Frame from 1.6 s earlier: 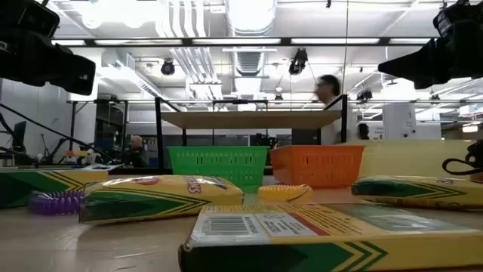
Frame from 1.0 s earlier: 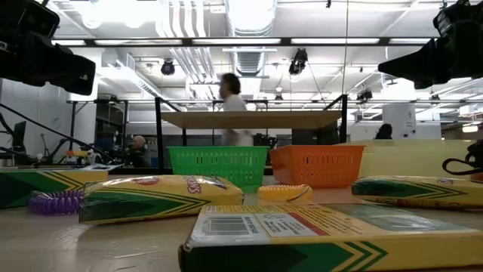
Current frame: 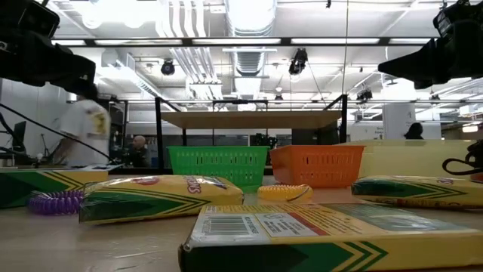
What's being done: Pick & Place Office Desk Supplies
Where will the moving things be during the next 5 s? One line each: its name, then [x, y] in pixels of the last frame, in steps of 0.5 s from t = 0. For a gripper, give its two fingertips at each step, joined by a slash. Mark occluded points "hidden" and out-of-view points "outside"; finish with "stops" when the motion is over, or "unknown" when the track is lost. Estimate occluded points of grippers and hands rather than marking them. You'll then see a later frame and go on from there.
robot's right gripper: [378, 69]/[378, 69] [378, 69]/[378, 69] [378, 69]/[378, 69] [378, 69]/[378, 69] [383, 25]/[383, 25] [392, 6]/[392, 6] outside outside outside [331, 42]/[331, 42] [344, 60]/[343, 60]

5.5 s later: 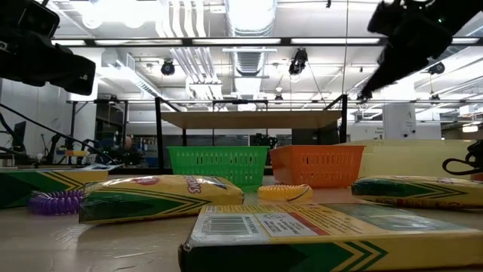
robot's right gripper: [364, 96]/[364, 96] [379, 123]/[379, 123] [387, 127]/[387, 127] [411, 94]/[411, 94] outside outside outside outside outside outside outside

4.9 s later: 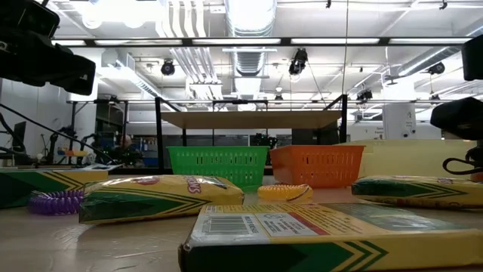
orange coiled cord: hidden hidden hidden hidden hidden [424, 100] [408, 106] hidden hidden hidden hidden
robot's right gripper: outside outside outside outside outside [447, 88]/[446, 89] [407, 105]/[408, 106] [396, 125]/[396, 126] [395, 145]/[397, 145] [395, 147]/[402, 148] [391, 110]/[392, 116]

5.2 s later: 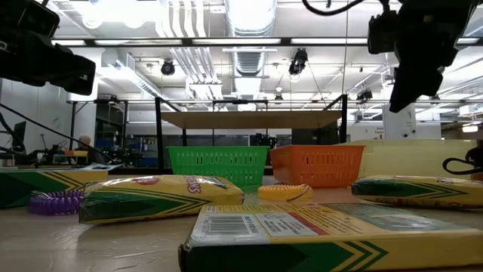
robot's right gripper: [394, 104]/[394, 110] [447, 77]/[438, 92] outside outside outside outside outside outside outside outside outside

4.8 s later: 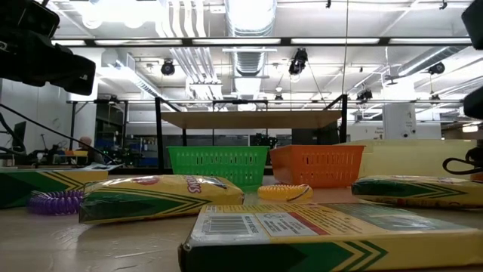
thin dark cord: hidden hidden [425, 106] [417, 115] [409, 124] [404, 130] hidden hidden [436, 164] stops
robot's right gripper: outside outside [418, 50]/[418, 50] [386, 50]/[386, 50] [392, 79]/[392, 79] [415, 139]/[415, 139] [415, 148]/[415, 148] [411, 145]/[415, 146] [400, 134]/[413, 138] [409, 84]/[396, 84] [415, 70]/[404, 71]

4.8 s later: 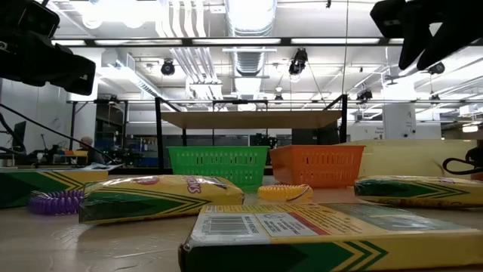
robot's right gripper: [418, 69]/[404, 68] [451, 61]/[440, 65] outside outside outside outside outside outside outside outside outside

